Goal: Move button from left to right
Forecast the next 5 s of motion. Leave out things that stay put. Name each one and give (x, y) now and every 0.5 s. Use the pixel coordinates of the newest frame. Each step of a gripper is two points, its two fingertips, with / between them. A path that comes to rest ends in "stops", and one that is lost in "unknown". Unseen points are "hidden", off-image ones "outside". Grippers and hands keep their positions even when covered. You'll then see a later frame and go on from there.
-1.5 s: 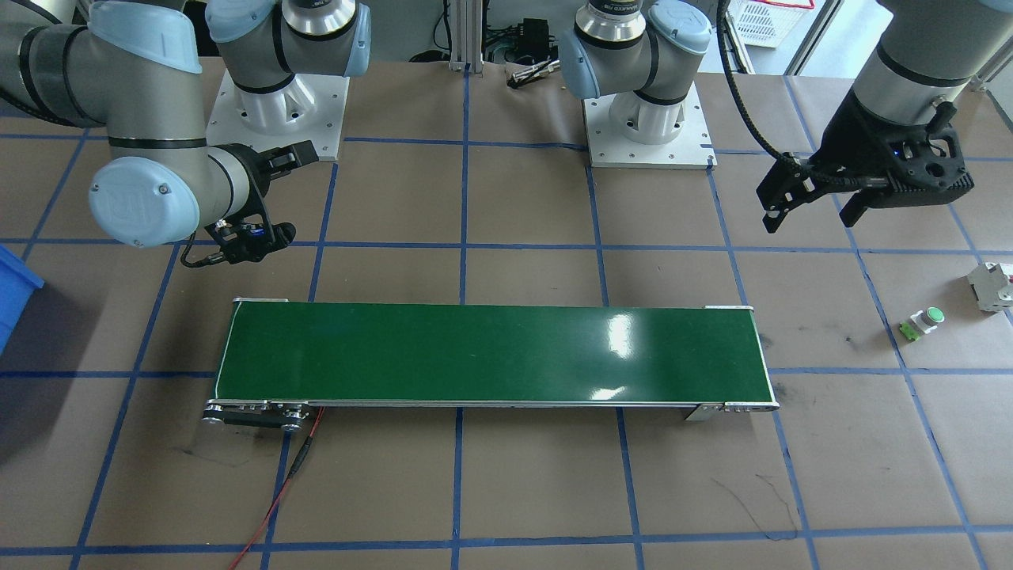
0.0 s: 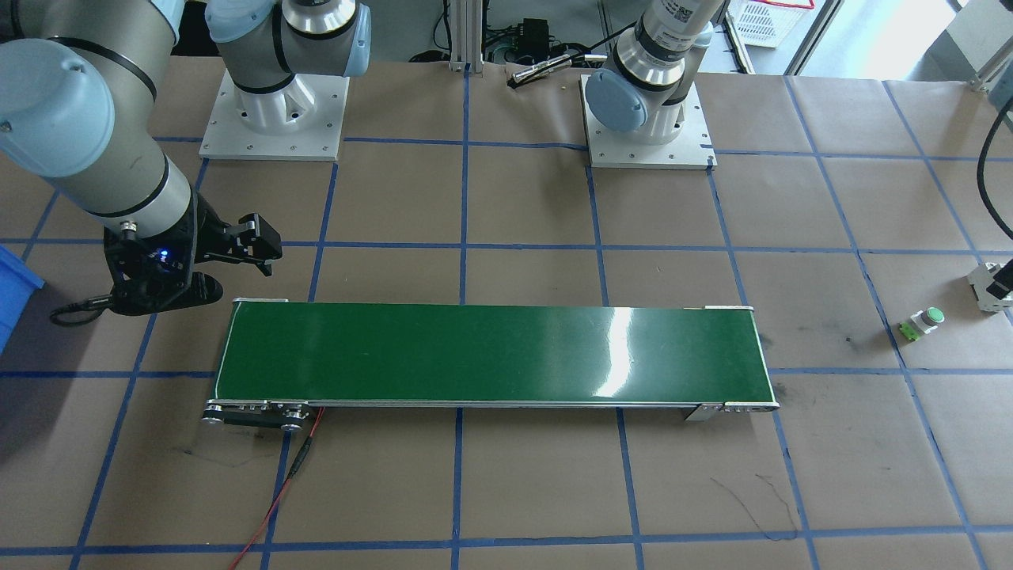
green push button with white body: (921, 323) (921, 323) (921, 323) (921, 323) (921, 323) (911, 322) (882, 320) (848, 323) (804, 336) (760, 349) (745, 351)
robot's left gripper: outside/(995, 293) (1006, 302)/(973, 331) (972, 321)/(941, 347) (941, 329)/(920, 347) (904, 324)/(904, 324) (915, 311)/(915, 311) (899, 299)/(899, 299) (820, 319)/(820, 319) (757, 338)/(757, 338) (744, 346)/(744, 346) (744, 346)/(738, 347)
robot's right gripper: (266, 268)/(189, 281) (241, 281)/(154, 291) (238, 276)/(150, 286) (233, 262)/(144, 264) (226, 245)/(134, 246) (226, 240)/(133, 241) (226, 237)/(133, 238) (226, 234)/(133, 236) (223, 216)/(126, 220) (222, 205)/(126, 209) (231, 188)/(139, 192)

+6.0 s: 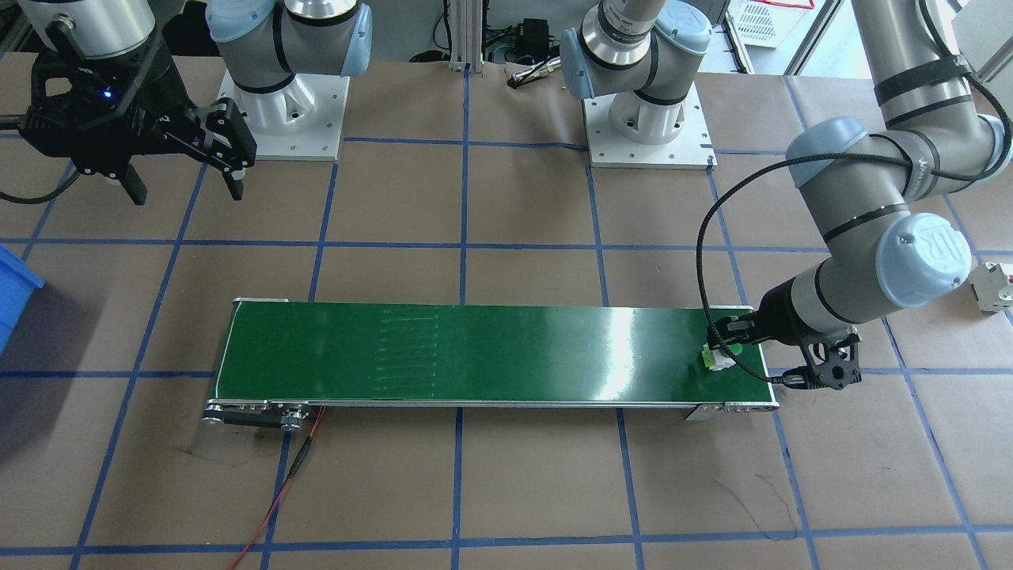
green push button with white body: (720, 355) (686, 353) (652, 352) (616, 351) (580, 350) (543, 350) (505, 350) (466, 350) (428, 349) (389, 349) (350, 349)
robot's left gripper: (760, 338)/(708, 345) (742, 304)/(680, 305) (785, 273)/(715, 276) (808, 262)/(734, 267) (865, 232)/(782, 240) (881, 214)/(794, 224) (886, 203)/(798, 214) (912, 186)/(821, 203) (912, 197)/(824, 214) (873, 216)/(792, 232) (864, 213)/(786, 231)
robot's right gripper: (236, 196)/(146, 200) (238, 198)/(148, 203) (244, 223)/(157, 229) (268, 287)/(189, 294) (293, 323)/(222, 330) (303, 331)/(237, 332) (302, 331)/(237, 330) (303, 332)/(237, 331) (304, 334)/(241, 327) (327, 332)/(265, 324) (344, 332)/(285, 324)

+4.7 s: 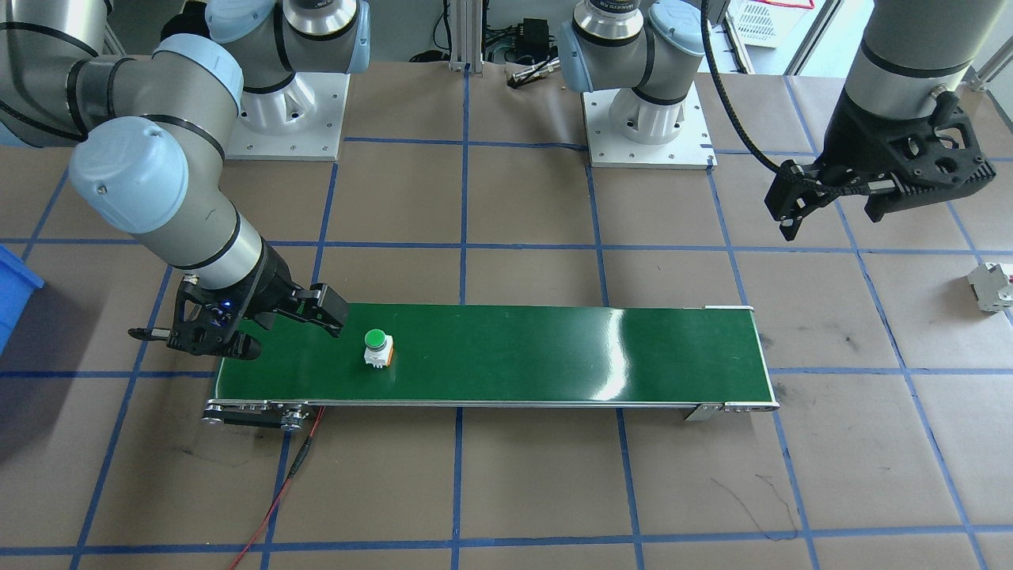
green push button with white body: (377, 348) (338, 350) (299, 351) hidden hidden hidden hidden hidden hidden hidden hidden
robot's left gripper: (869, 216)/(790, 234) (861, 212)/(783, 230) (865, 205)/(787, 224) (870, 204)/(792, 223) (877, 196)/(798, 216) (873, 185)/(795, 205) (861, 198)/(785, 216) (857, 201)/(781, 220) (855, 203)/(779, 221) (853, 207)/(778, 225) (856, 219)/(780, 237)
robot's right gripper: (335, 331)/(274, 324) (345, 336)/(291, 329) (314, 354)/(294, 351) (271, 362)/(263, 361) (147, 366)/(142, 366) outside outside outside outside outside outside

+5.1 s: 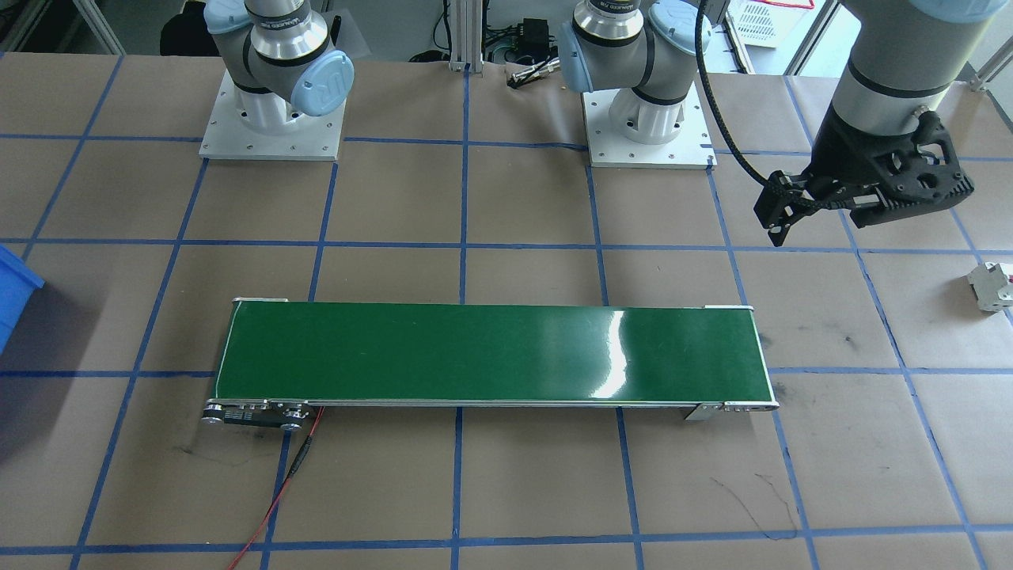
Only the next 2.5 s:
robot's left gripper: (853, 223)/(777, 240) (821, 228)/(746, 240) stops
robot's right gripper: outside (205, 231)/(108, 248) (314, 173)/(223, 184) (315, 175)/(224, 185) (315, 186)/(224, 192) (268, 213)/(178, 213)

